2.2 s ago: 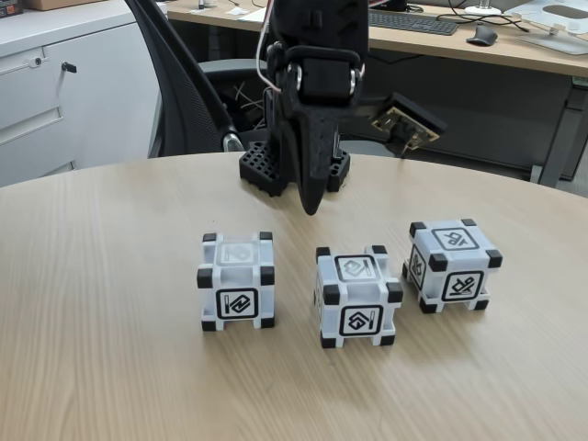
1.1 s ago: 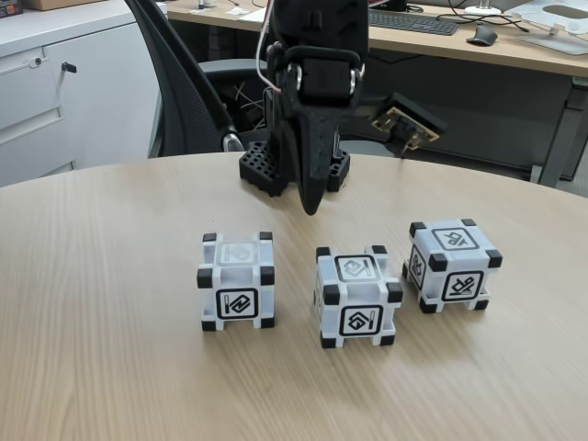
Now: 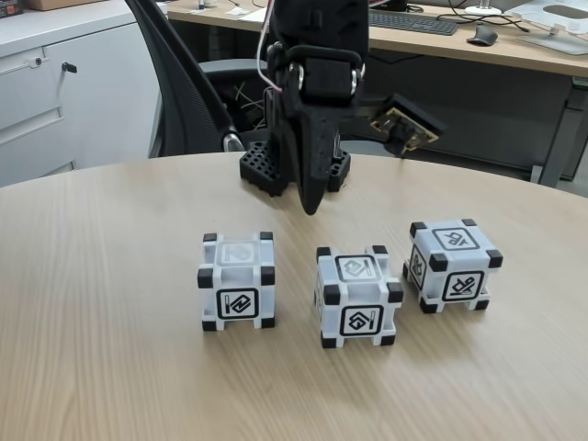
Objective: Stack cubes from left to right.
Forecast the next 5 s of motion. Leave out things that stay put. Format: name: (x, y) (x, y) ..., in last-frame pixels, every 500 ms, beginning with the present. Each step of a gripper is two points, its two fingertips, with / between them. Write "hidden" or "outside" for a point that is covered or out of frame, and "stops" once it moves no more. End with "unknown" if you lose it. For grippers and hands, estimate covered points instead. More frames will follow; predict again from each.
gripper: (313, 221)/(313, 221) (316, 184)/(316, 184) (322, 227)/(322, 227) (318, 256)/(318, 256) (318, 256)/(318, 256) (325, 256)/(325, 256) (422, 242)/(422, 242) (450, 235)/(477, 273) (431, 218)/(472, 280) (404, 193)/(433, 263) (412, 215)/(439, 286)

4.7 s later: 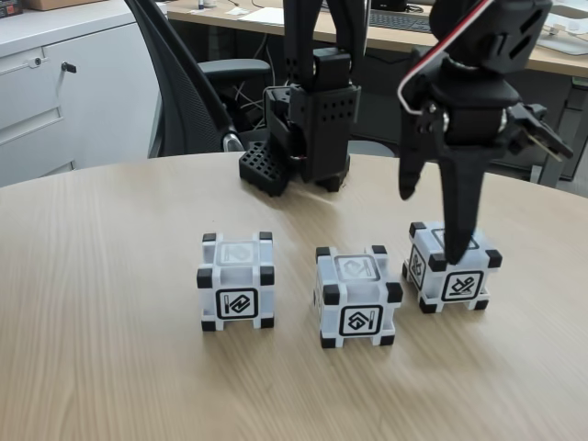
white cube with black corners and crossed symbol: (453, 266) (453, 266) (454, 266) (470, 257) (452, 223) (402, 193) (283, 195) (239, 193) (251, 201) (249, 190) (247, 185)
gripper: (409, 198)/(439, 268) (410, 221)/(435, 294) (422, 249)/(445, 313) (424, 255)/(441, 298) (477, 206)/(512, 231) (374, 198)/(382, 227) (259, 197)/(245, 225) (234, 188)/(210, 217) (246, 195)/(226, 236) (245, 187)/(223, 224) (245, 180)/(220, 214)

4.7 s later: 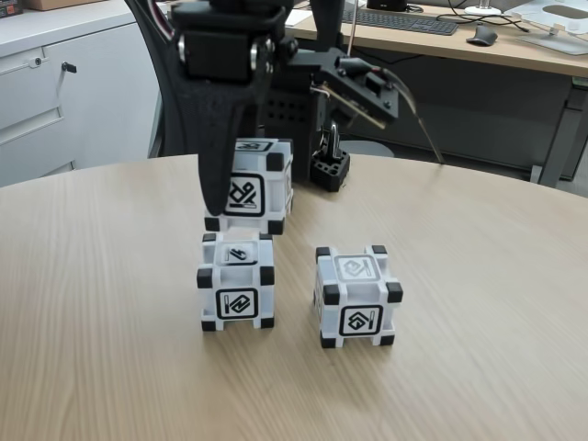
white cube with black corners and crossed symbol: (248, 186) (246, 184) (244, 183) (242, 181) (236, 189) (231, 198) (234, 197) (239, 196) (230, 219) (232, 225) (227, 225)
gripper: (244, 181)/(219, 215) (247, 179)/(221, 212) (292, 184)/(284, 219) (237, 177)/(213, 210) (231, 192)/(201, 224) (226, 200)/(195, 231) (237, 187)/(210, 222) (237, 187)/(210, 222) (235, 187)/(206, 227) (238, 187)/(210, 228) (348, 182)/(360, 222)

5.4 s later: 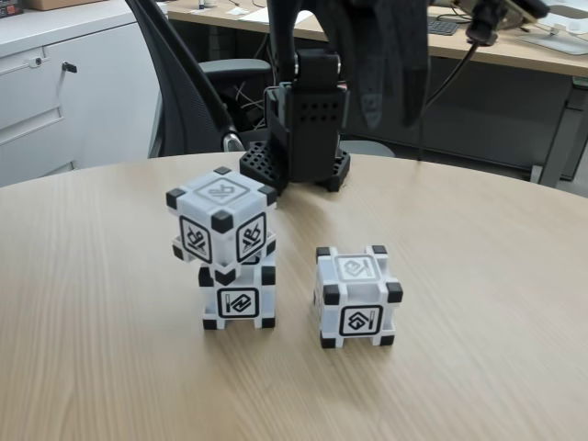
white cube with black corners and diamond symbol: (356, 296) (356, 296) (356, 296) (356, 296) (356, 296) (353, 277) (318, 249) (332, 184) (291, 123) (223, 120) (225, 124)
gripper: (373, 135)/(400, 140) (355, 174)/(390, 240) (347, 199)/(362, 294) (358, 224)/(376, 318) (348, 239)/(355, 343) (348, 261)/(349, 307) (322, 245)/(314, 283) (327, 201)/(325, 218) (292, 158)/(282, 153) (221, 151)/(191, 145) (245, 146)/(215, 154)

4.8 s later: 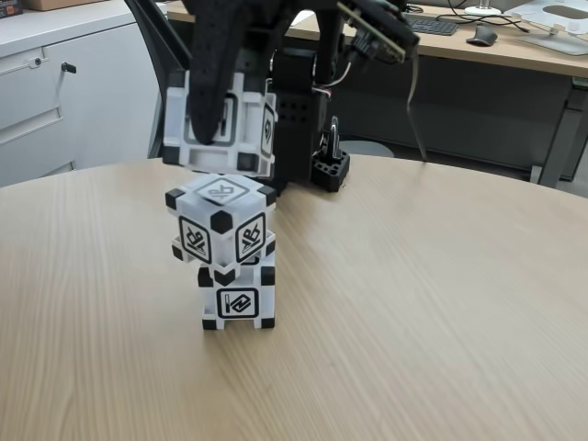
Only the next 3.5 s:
white cube with black corners and diamond symbol: (220, 123) (231, 126) (231, 126) (231, 152) (231, 159) stops
gripper: (239, 149)/(208, 154) (248, 145)/(219, 154) (248, 145)/(221, 154) (248, 143)/(212, 155) (256, 140)/(213, 154) (325, 134)/(325, 135) (325, 129)/(325, 129) unknown

